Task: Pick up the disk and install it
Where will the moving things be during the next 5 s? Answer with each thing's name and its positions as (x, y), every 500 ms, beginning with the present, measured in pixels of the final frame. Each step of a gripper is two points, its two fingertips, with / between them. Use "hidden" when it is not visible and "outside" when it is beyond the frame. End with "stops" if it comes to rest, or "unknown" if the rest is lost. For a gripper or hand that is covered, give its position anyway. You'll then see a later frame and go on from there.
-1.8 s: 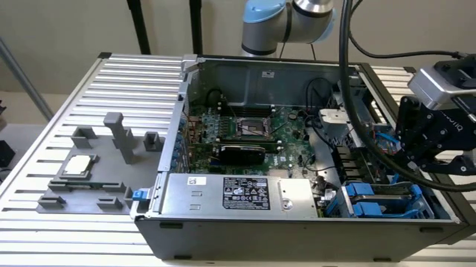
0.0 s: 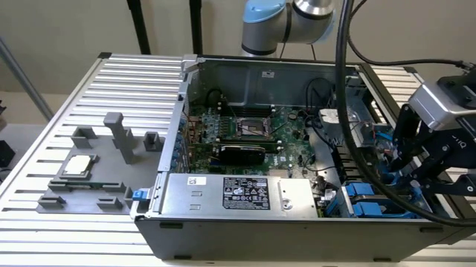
black robot gripper: (388, 168)/(395, 184) (387, 173)/(396, 187) (388, 175)/(398, 189) (392, 174)/(401, 188) (394, 173)/(403, 187) (393, 174)/(401, 186) (392, 175)/(400, 185) (392, 175)/(399, 184) (390, 176)/(396, 184) (386, 178)/(392, 186) (382, 179)/(388, 188)

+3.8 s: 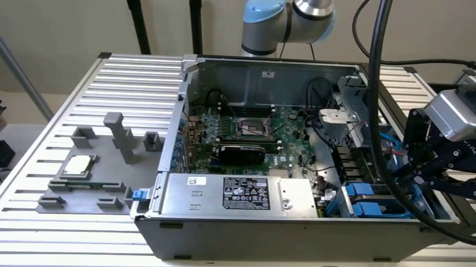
black robot gripper: (391, 176)/(398, 183) (388, 177)/(394, 185) (384, 179)/(389, 187) (380, 180)/(385, 189) (377, 181)/(381, 190) (377, 179)/(381, 189) (377, 177)/(380, 188) stops

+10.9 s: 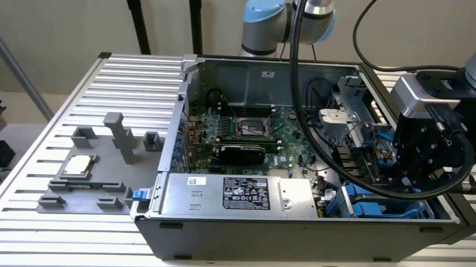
black robot gripper: (379, 171)/(382, 185) (388, 166)/(392, 175) (390, 163)/(395, 170) (389, 161)/(393, 168) (384, 161)/(388, 168) (379, 161)/(383, 168) (377, 160)/(382, 168) (376, 156)/(381, 164) (376, 158)/(380, 165) stops

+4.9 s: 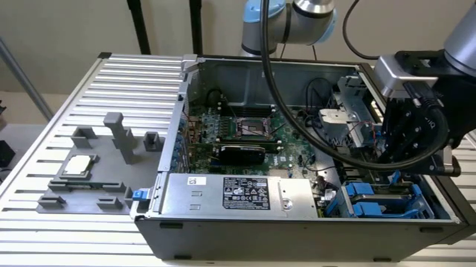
black robot gripper: (376, 161)/(379, 168) (375, 163)/(378, 170) (374, 165)/(378, 172) (373, 168)/(377, 175) (374, 172)/(378, 179) (376, 176)/(379, 184) (376, 177)/(379, 185) stops

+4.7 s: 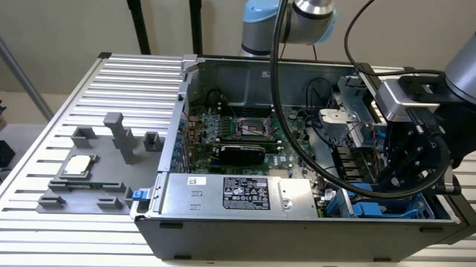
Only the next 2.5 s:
black robot gripper: (374, 180)/(378, 188) (374, 181)/(377, 189) (373, 181)/(377, 190) (377, 176)/(381, 185) (377, 173)/(381, 182) (375, 170)/(379, 179)

